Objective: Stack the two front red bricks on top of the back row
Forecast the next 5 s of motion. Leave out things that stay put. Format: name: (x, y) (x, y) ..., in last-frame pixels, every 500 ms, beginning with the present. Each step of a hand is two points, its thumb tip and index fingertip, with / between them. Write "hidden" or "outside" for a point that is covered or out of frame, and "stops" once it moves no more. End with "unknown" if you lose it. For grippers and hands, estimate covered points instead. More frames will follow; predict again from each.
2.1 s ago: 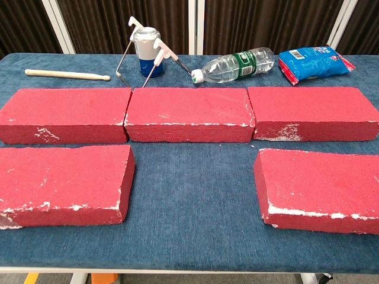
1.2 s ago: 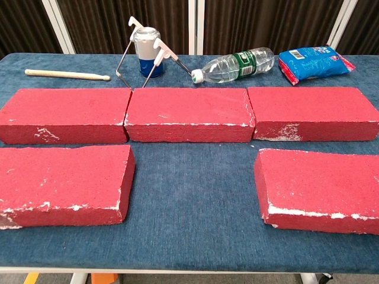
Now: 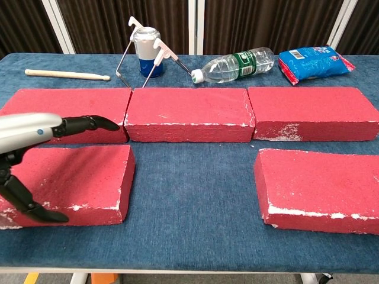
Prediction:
red brick with grey patch: (60, 186) (60, 186) (60, 186) (60, 184) (60, 185) (62, 185) (63, 127) (92, 89) (113, 91) (122, 93) (125, 93)
left robot hand: (67, 220)/(118, 128) (72, 223)/(120, 140) (63, 222)/(110, 143) (64, 218)/(107, 142) (63, 220)/(107, 143) (66, 221)/(111, 140) (61, 161)/(107, 80) (114, 114)/(150, 51) (134, 113)/(165, 59) (144, 113)/(172, 61) (147, 113)/(174, 62)

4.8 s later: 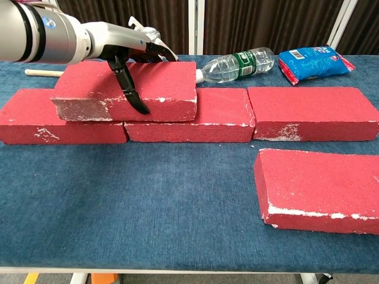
left robot hand: (148, 112)/(175, 61) (146, 114)/(172, 64) (144, 114)/(169, 66) (144, 116)/(170, 67) (145, 116)/(172, 67) (145, 117)/(171, 69) (145, 118)/(172, 70) (144, 119)/(173, 69) (147, 116)/(177, 67) (153, 115)/(183, 64) (171, 114)/(197, 60)

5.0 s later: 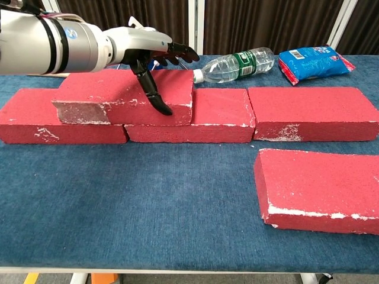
left robot hand: (172, 114)/(198, 60) (181, 115)/(206, 60) (184, 113)/(206, 57) (182, 110)/(204, 55) (171, 106)/(198, 45) (93, 78)/(121, 6) outside outside outside outside outside
right robot hand: outside outside outside outside outside outside outside (370, 222)/(306, 135) (361, 233)/(302, 149) (358, 235)/(307, 150) (353, 231)/(305, 148)

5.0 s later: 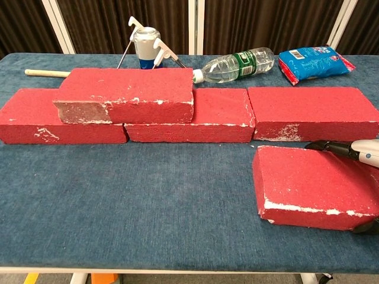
red brick with white chipped edge: (320, 189) (320, 187) (333, 125) (323, 67) (296, 77) (276, 86) (268, 91) (266, 95) (265, 95) stops
right robot hand: (353, 231)/(305, 148) (350, 228)/(304, 145) (367, 169)/(314, 81) (344, 98)/(298, 32) (303, 102)/(263, 44) (284, 111)/(243, 56) (275, 115)/(237, 62) (273, 118)/(236, 67) (271, 118)/(234, 67) stops

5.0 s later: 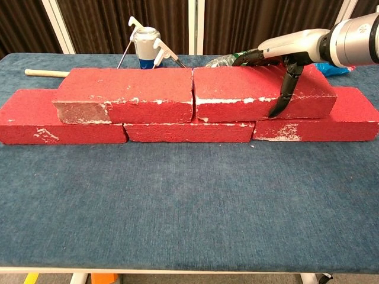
red brick with grey patch: (124, 96) (123, 96) (123, 96) (121, 96) (121, 96) (118, 96) stops
red brick with white chipped edge: (262, 94) (259, 94) (259, 94) (258, 95) (258, 95) (255, 95) stops
right robot hand: (269, 117)/(232, 66) (265, 116)/(229, 66) (265, 116)/(229, 66) (264, 118)/(228, 67) (263, 118)/(228, 67) (260, 118)/(226, 67) (259, 119)/(225, 67) (259, 118)/(224, 66) (266, 108)/(229, 55) (291, 90)/(253, 31) (315, 94)/(281, 39)

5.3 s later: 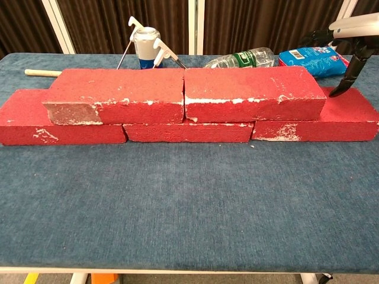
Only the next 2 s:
right robot hand: (330, 96)/(298, 43) (322, 97)/(288, 47) (325, 95)/(291, 43) (347, 83)/(313, 22) outside

